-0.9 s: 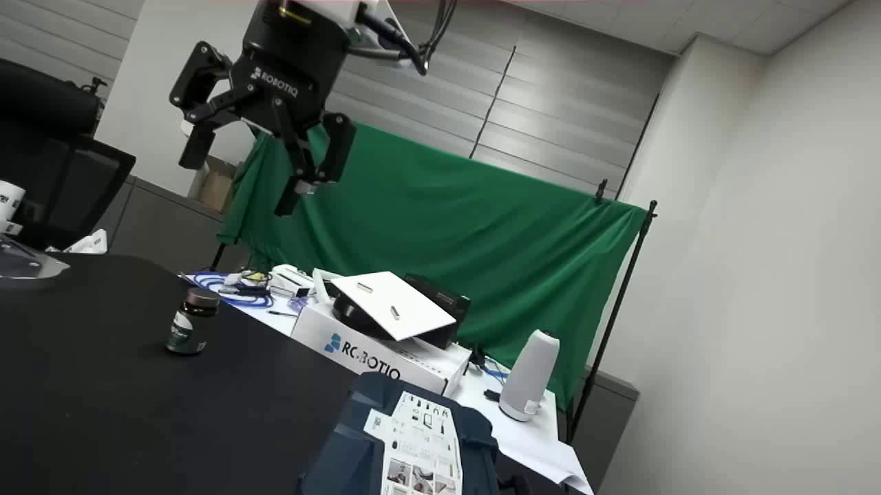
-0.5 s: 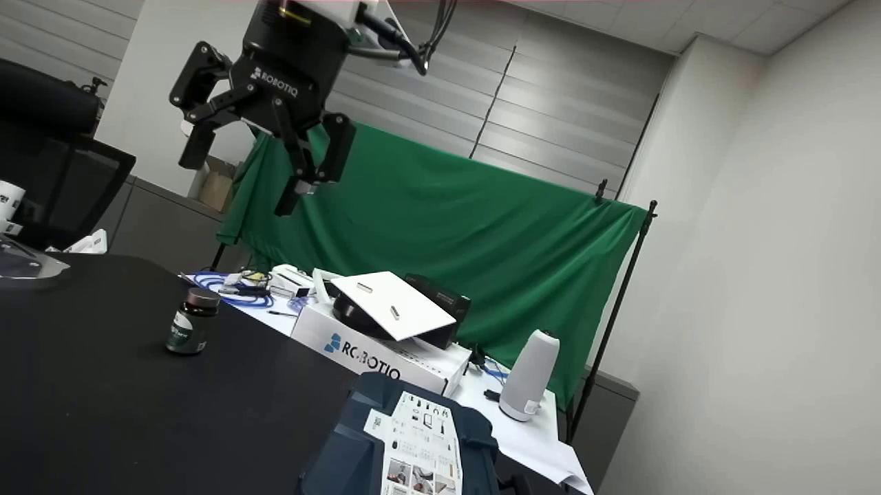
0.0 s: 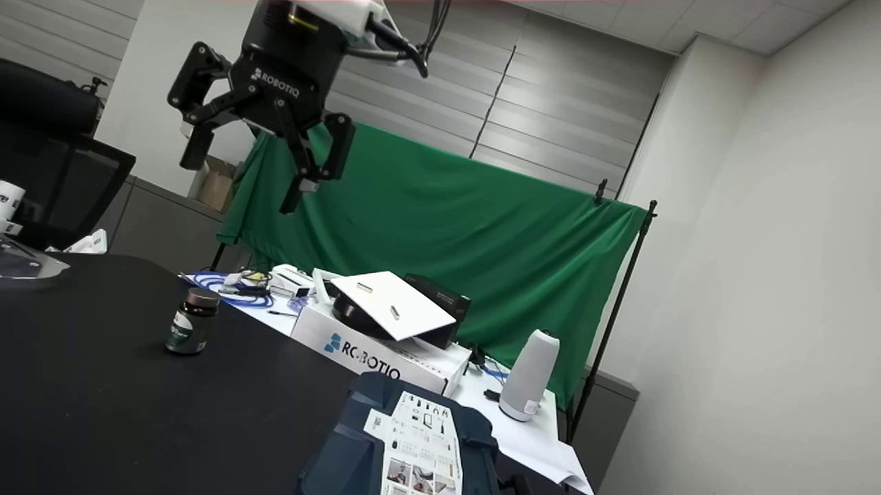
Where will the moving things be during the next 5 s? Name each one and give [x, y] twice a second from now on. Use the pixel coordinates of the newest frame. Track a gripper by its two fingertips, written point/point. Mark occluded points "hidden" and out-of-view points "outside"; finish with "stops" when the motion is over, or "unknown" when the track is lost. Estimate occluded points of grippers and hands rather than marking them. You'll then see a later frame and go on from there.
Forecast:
gripper: [286, 211]/[198, 171] [289, 218]/[212, 198] [278, 238]/[220, 227] [277, 236]/[227, 226] [278, 237]/[228, 226] [257, 266]/[207, 256] [237, 280]/[188, 271] [231, 284]/[182, 276] [233, 288]/[185, 281] [229, 298]/[180, 291] [222, 306]/[185, 301]

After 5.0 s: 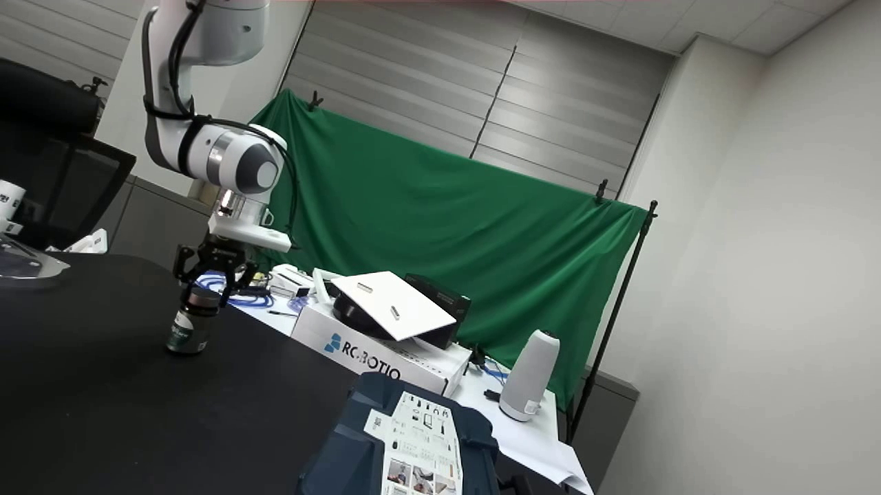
small dark bottle with green label: [194, 320] [193, 315] [170, 302] [191, 292] [272, 318] [360, 343] [425, 357] [470, 371] [460, 370] [427, 374] [428, 373]
gripper: [222, 306]/[185, 301] [217, 301]/[185, 297] [197, 285]/[162, 280] [208, 267]/[168, 261] [299, 292]/[258, 287] [389, 321]/[348, 316] [450, 336]/[413, 329] [496, 354]/[462, 347] [481, 354]/[451, 349] [447, 360]/[418, 355] [450, 358]/[417, 352]

